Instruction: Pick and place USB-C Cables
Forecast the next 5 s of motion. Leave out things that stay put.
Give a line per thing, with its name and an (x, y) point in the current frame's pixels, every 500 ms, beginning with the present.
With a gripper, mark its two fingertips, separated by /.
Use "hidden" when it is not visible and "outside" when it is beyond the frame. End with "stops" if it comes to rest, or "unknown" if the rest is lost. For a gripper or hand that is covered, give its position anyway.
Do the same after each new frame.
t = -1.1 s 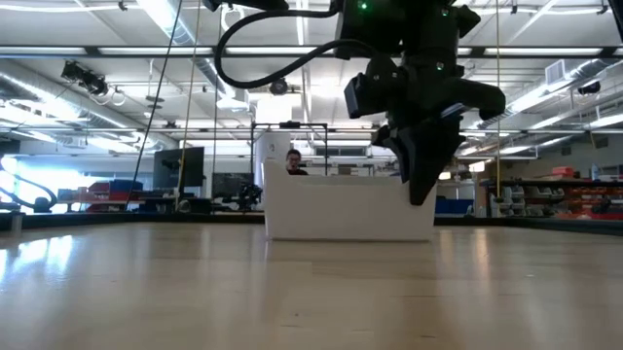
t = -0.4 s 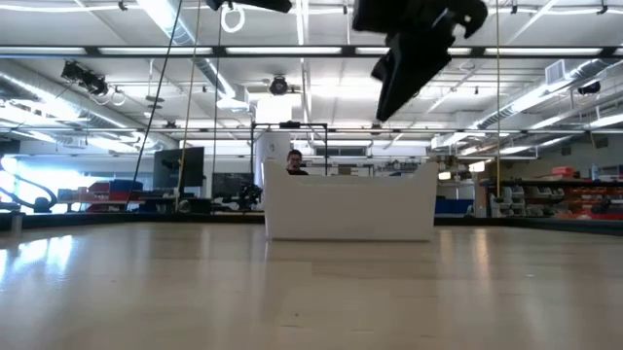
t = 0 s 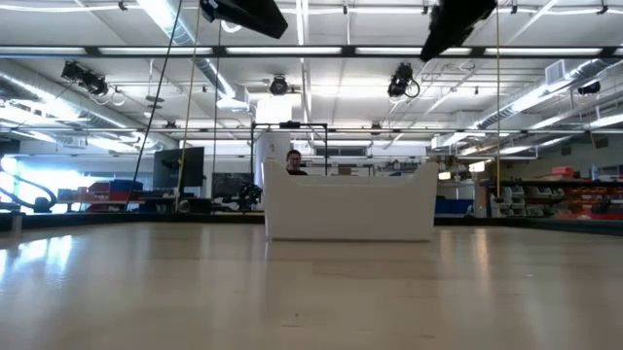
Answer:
robot's left gripper: (280, 31)/(285, 24) (301, 40)/(301, 40) (324, 13)/(324, 13) (335, 3)/(335, 3) outside (170, 42)/(170, 42) (160, 44)/(160, 44) (161, 55)/(161, 55) (162, 72)/(161, 72) (161, 91)/(159, 90) (161, 91)/(159, 90)
robot's right gripper: (422, 63)/(420, 66) (485, 58)/(485, 59) (506, 41)/(506, 42) (528, 40)/(528, 40) (527, 41)/(527, 42) (549, 13)/(549, 13) (540, 31)/(540, 31) (507, 77)/(507, 77) (480, 110)/(479, 110) (478, 122)/(477, 123) (478, 122)/(477, 123)

